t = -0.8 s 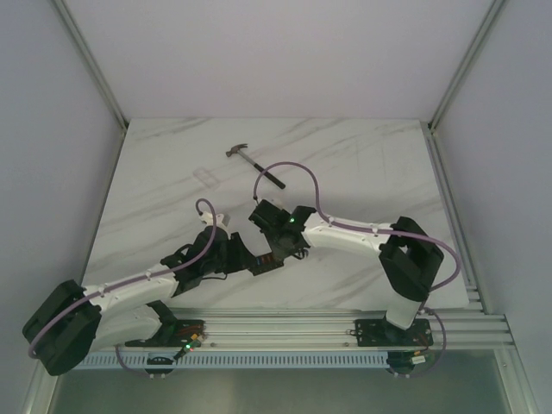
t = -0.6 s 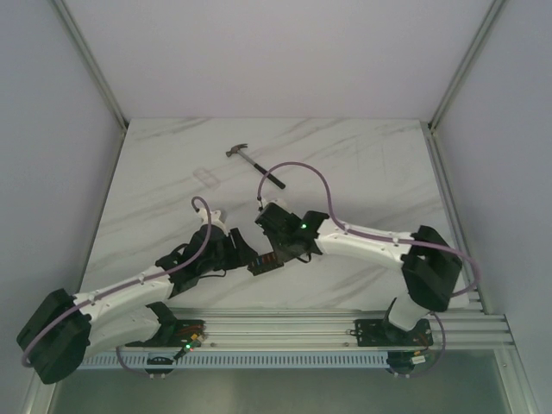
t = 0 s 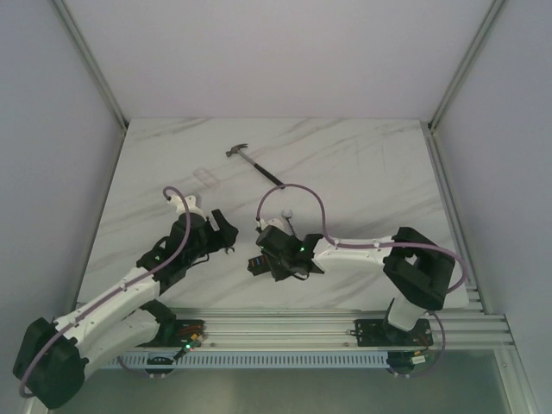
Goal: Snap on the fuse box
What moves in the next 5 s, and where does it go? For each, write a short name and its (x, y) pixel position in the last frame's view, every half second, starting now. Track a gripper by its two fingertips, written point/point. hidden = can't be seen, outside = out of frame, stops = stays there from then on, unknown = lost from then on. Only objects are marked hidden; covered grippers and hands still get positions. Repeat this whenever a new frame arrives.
black fuse box base: (265, 262) (255, 251) stops
clear plastic fuse box cover: (206, 178) (206, 178) hidden hidden hidden hidden hidden hidden hidden (257, 248) (256, 248)
robot's left gripper: (214, 235)/(236, 229) (196, 224)/(220, 216) (192, 210)/(216, 201) (197, 184)/(218, 176) (196, 183)/(209, 178) (202, 188)/(213, 185) (229, 213)/(241, 215) (246, 239)/(257, 245) (250, 239)/(261, 246) stops
robot's right gripper: (273, 274)/(278, 272) (272, 246)/(280, 242) (272, 234)/(282, 228) (295, 226)/(319, 219) (293, 223)/(318, 216) (290, 225)/(314, 217) (293, 224)/(317, 216) (297, 221)/(323, 214) stops

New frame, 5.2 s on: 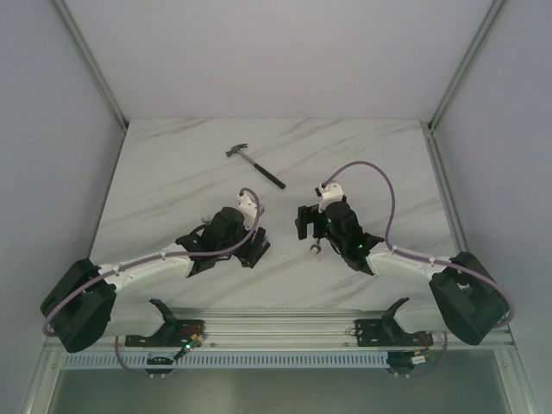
black fuse box base: (255, 251) (255, 251) (267, 251) (283, 253) stops
clear plastic fuse box cover: (255, 248) (255, 248) (267, 249) hidden hidden hidden hidden (283, 250) stops
robot's left gripper: (245, 238)/(261, 248) (246, 247)/(257, 253) (260, 249)/(271, 254) (275, 251)/(289, 254) (274, 247)/(291, 251) (275, 252)/(288, 255) (274, 250)/(287, 253) (274, 251)/(290, 255) (254, 229)/(273, 230) (160, 220)/(184, 206) (147, 216)/(173, 206)
robot's right gripper: (297, 220)/(323, 213) (297, 221)/(323, 214) (296, 223)/(322, 215) (290, 229)/(314, 222) (286, 238)/(301, 238) (286, 245)/(291, 246) (287, 244)/(288, 244) (284, 242)/(289, 242) (304, 228)/(325, 226) (361, 200)/(391, 206) (382, 207)/(411, 215)

